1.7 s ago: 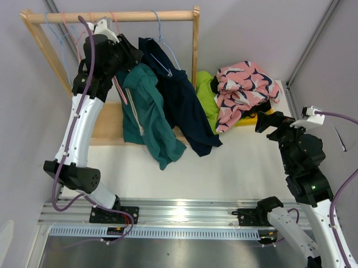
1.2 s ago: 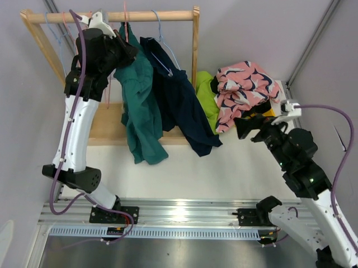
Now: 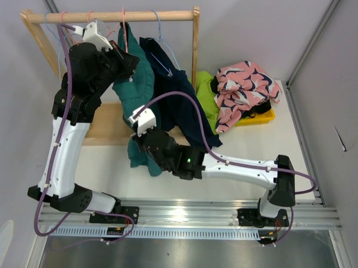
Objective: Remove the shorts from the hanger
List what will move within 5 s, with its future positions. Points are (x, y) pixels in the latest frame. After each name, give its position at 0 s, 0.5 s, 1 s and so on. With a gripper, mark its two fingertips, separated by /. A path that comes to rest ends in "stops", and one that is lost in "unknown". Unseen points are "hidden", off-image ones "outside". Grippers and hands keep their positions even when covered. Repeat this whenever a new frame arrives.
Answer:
teal shorts: (140, 99) (138, 110) (135, 110) (130, 101) (131, 116) (144, 144) (155, 144) (156, 131) (157, 127) (173, 140) (206, 147)
pink hanger: (126, 50) (123, 67) (119, 74) (113, 71) (115, 81) (115, 95) (116, 91) (114, 91) (109, 102) (105, 109) (105, 108)
robot's left gripper: (138, 58)/(138, 58) (137, 69)/(137, 69) (131, 73)/(131, 73) (119, 62)/(119, 62) (122, 74)/(122, 74) (125, 100)/(125, 100) (125, 79)/(125, 79) (116, 79)/(116, 79) (113, 84)/(113, 84) (106, 101)/(106, 101) (107, 98)/(107, 98)
robot's right gripper: (136, 129)/(136, 129) (144, 162)/(144, 162) (145, 166)/(145, 166) (147, 140)/(147, 140) (142, 161)/(142, 161) (158, 195)/(158, 195) (178, 210)/(178, 210) (167, 156)/(167, 156) (164, 93)/(164, 93) (178, 132)/(178, 132) (245, 103)/(245, 103)

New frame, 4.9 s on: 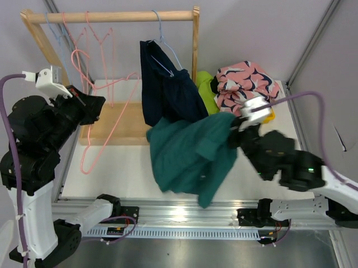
teal shorts: (191, 154) (252, 126) (238, 82) (236, 80) (232, 92) stops
pink hanger: (104, 109) (107, 104) (109, 98) (110, 80) (109, 54) (106, 56) (106, 60) (108, 60) (107, 60) (106, 58) (104, 58)
navy shorts: (169, 92) (174, 99) stops
robot's left gripper: (104, 97)/(104, 97) (109, 94)/(109, 94) (112, 89)/(112, 89) (113, 74)/(113, 74) (113, 44)/(113, 44) (114, 44)/(114, 44) (110, 51)/(112, 51) (112, 57)/(124, 54) (158, 61)/(169, 60) (170, 58)/(181, 57) (171, 60)/(181, 59)
robot's right gripper: (223, 118)/(223, 118) (244, 58)/(245, 58) (274, 2)/(274, 2) (242, 69)/(243, 69) (215, 102)/(234, 102) (204, 152)/(223, 146) (209, 158)/(228, 152) (213, 161)/(233, 155) (216, 162)/(236, 156) stops

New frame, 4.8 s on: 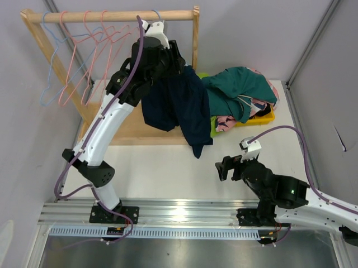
pink hanger: (105, 58) (103, 58) (105, 58) (108, 59) (110, 59) stops
navy shorts: (176, 97) (172, 99) (173, 98) (174, 102) (172, 104) (169, 106) (168, 124) (171, 147) (198, 137) (242, 103) (249, 91)
light blue hanger: (169, 52) (163, 54) (165, 53) (168, 52) (163, 49) (156, 46) (146, 69) (151, 97) (156, 113) (153, 112) (151, 65)
robot's left gripper: (174, 62)/(184, 61) (168, 58)/(179, 57) (177, 56)/(186, 55) (179, 59)/(179, 59) (165, 54)/(165, 54) (162, 58)/(162, 58) (144, 62)/(144, 62) (147, 78)/(147, 78) (133, 121)/(133, 121) (148, 112)/(148, 112) (140, 49)/(140, 49)
robot's right gripper: (216, 163)/(236, 157) (216, 163)/(236, 157) (216, 163)/(236, 157) (216, 163)/(236, 157) (166, 136)/(189, 124) (155, 127)/(155, 127) (158, 184)/(159, 184) (163, 168)/(163, 168) (198, 115)/(198, 115) (260, 39)/(260, 39) (269, 17)/(269, 17)

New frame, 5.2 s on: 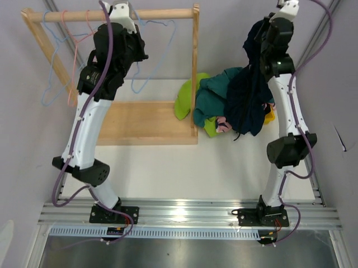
navy shorts: (251, 87) (249, 100) stops
light blue hanger: (150, 46) (145, 48) (144, 52) (138, 57) (156, 90) (171, 116) (171, 116) (169, 114) (164, 102) (158, 90) (156, 78)
robot's left gripper: (143, 42)/(143, 42) (149, 50)/(149, 50) (152, 55)/(152, 55) (145, 63)/(147, 63) (128, 70)/(150, 69) (142, 102)/(162, 103) (165, 119)/(182, 122) (171, 123)/(187, 126) (178, 128)/(178, 128) (167, 114)/(167, 114) (165, 96)/(165, 96)
robot's right gripper: (264, 26)/(264, 26) (237, 84)/(237, 84) (239, 90)/(239, 90) (237, 93)/(237, 93) (225, 89)/(240, 94) (225, 92)/(243, 98) (225, 112)/(245, 116) (223, 130)/(244, 132) (227, 133)/(247, 136) (229, 134)/(250, 136) (231, 134)/(251, 137)

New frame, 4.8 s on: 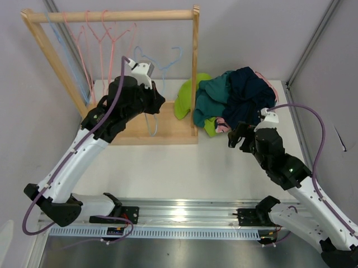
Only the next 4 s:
light blue hanger: (155, 83) (157, 71) (159, 60) (161, 50) (167, 55) (165, 58) (168, 58) (173, 57) (177, 58)
robot's left gripper: (164, 100)/(164, 100) (166, 92)/(166, 92) (164, 58)/(164, 58) (169, 60)/(169, 60) (162, 70)/(172, 69) (136, 88)/(156, 88) (110, 141)/(130, 141) (100, 150)/(119, 148) (96, 150)/(116, 147)
robot's right gripper: (230, 134)/(250, 136) (231, 138)/(251, 140) (231, 140)/(252, 143) (233, 142)/(254, 145) (233, 142)/(254, 145) (237, 138)/(258, 141) (262, 144)/(282, 144) (259, 149)/(279, 148) (255, 150)/(275, 148)

